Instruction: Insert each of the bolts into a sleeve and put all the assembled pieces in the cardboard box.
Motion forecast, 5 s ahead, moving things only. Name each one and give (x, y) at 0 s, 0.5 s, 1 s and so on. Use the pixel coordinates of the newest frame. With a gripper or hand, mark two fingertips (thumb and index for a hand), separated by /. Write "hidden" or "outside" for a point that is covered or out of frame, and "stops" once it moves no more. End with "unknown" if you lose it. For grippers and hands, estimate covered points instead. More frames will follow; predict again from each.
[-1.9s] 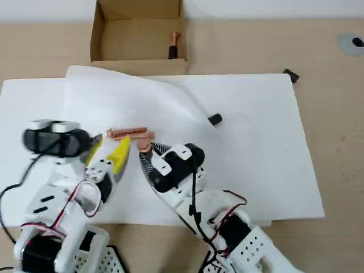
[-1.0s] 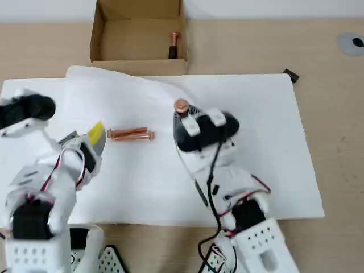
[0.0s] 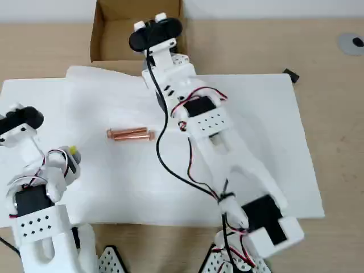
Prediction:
copper bolt with black sleeve: hidden hidden hidden hidden (148, 49) (137, 52) stops
left gripper: (64, 150)/(74, 146) (67, 154)/(78, 150) (68, 154)/(78, 151) (68, 155)/(79, 152) (69, 156)/(80, 153) (73, 158)/(84, 155) (78, 161)/(86, 161) (84, 160)/(95, 159) (83, 159)/(95, 158) (70, 157)/(80, 154) (63, 158)/(71, 152)
right gripper: (160, 48)/(172, 44) (155, 40)/(168, 36) (156, 36)/(170, 32) (157, 40)/(178, 30) (163, 35)/(194, 22) (185, 41)/(218, 28) (223, 64)/(259, 49) (230, 123)/(256, 101) (228, 124)/(249, 98) (223, 115)/(239, 91) (212, 121)/(222, 96)

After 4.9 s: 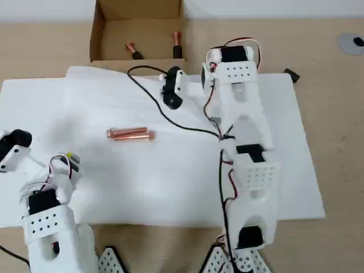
black sleeve: hidden hidden (215, 119) (214, 116) (213, 112) (212, 111) (212, 111) (214, 111) (213, 112) (212, 113) (209, 102)
right gripper: (212, 121)/(222, 96) (214, 123)/(219, 98) (219, 124)/(216, 103) (218, 121)/(216, 104) (220, 119)/(219, 99) (219, 117)/(217, 101) (218, 117)/(214, 103) (216, 119)/(215, 102) (217, 119)/(214, 104) (216, 119)/(214, 107) (214, 109)/(213, 97)

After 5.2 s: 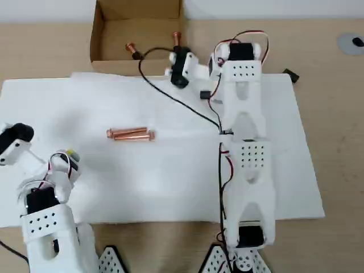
black sleeve: (207, 95) (207, 77) (206, 91) (205, 117) (204, 114) hidden hidden hidden hidden hidden hidden
left gripper: (63, 156)/(71, 150) (62, 154)/(71, 148) (62, 153)/(71, 147) (61, 152)/(70, 146) (61, 152)/(70, 146) (61, 152)/(70, 146) (61, 152)/(70, 146) (61, 152)/(70, 146) (60, 151)/(69, 146) (60, 151)/(69, 146) (82, 152)/(92, 149)
right gripper: (212, 101)/(213, 89) (209, 84)/(214, 72) (208, 97)/(213, 85) (206, 122)/(211, 109) (207, 119)/(211, 107) (206, 116)/(209, 104) (205, 115)/(208, 103) (205, 115)/(208, 104) (208, 115)/(211, 104) (221, 94)/(228, 80) (228, 118)/(241, 101)

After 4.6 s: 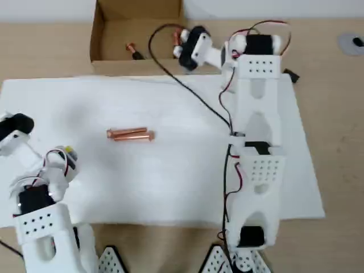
left gripper: (60, 151)/(69, 146) (88, 153)/(98, 150) (96, 156)/(106, 154) (82, 164)/(89, 164) (80, 174)/(87, 175) (81, 177)/(88, 178) stops
right gripper: (224, 89)/(233, 74) (229, 125)/(243, 108) (242, 156)/(258, 143) (251, 168)/(262, 163) (242, 168)/(249, 163) (242, 173)/(250, 170) stops
hand on the right: outside outside outside outside outside outside outside outside outside (218, 20)/(222, 11) (200, 18)/(222, 6)

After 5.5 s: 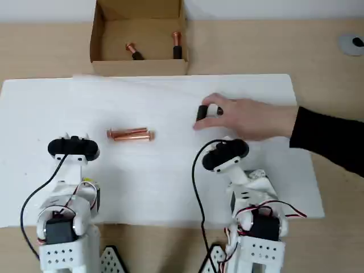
black sleeve: (224, 111) (227, 129) (227, 129) (227, 129) (227, 129) (227, 129) (227, 129) hidden hidden (227, 129) hidden
left gripper: (81, 177)/(88, 178) (81, 177)/(88, 178) (81, 177)/(88, 178) (81, 177)/(88, 178) (81, 177)/(88, 178) (81, 177)/(88, 178) (81, 177)/(88, 178) (79, 172)/(87, 172) (82, 165)/(90, 163) (94, 147)/(101, 143) (92, 145)/(99, 141)
right gripper: (242, 173)/(250, 170) (242, 173)/(250, 170) (242, 173)/(250, 170) (242, 173)/(250, 170) (242, 173)/(250, 170) (242, 173)/(250, 170) (242, 173)/(250, 171) (246, 167)/(258, 160) (245, 161)/(260, 150) (231, 160)/(244, 143) (225, 150)/(238, 129)
hand on the right: (195, 127)/(204, 103) (227, 136)/(203, 108) outside outside outside outside outside outside outside outside outside

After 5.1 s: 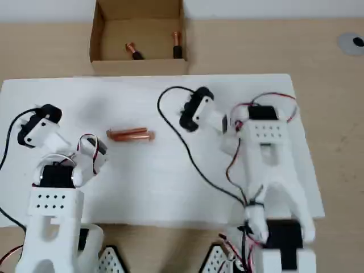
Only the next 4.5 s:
black sleeve: hidden hidden hidden (227, 126) (230, 111) (232, 100) (233, 102) (236, 94) (242, 84) (248, 92)
left gripper: (92, 145)/(99, 140) (93, 147)/(100, 142) (91, 146)/(99, 142) (90, 146)/(98, 142) (89, 147)/(97, 142) (88, 148)/(96, 142) (88, 147)/(96, 142) (88, 148)/(97, 143) (88, 147)/(104, 138) (110, 144)/(125, 140)
right gripper: (225, 148)/(237, 126) (221, 148)/(228, 120) (226, 142)/(231, 118) (231, 135)/(235, 116) (233, 118)/(237, 104) (233, 107)/(237, 95) (232, 109)/(236, 96) (236, 101)/(240, 88) (241, 91)/(247, 78) (247, 99)/(253, 87)

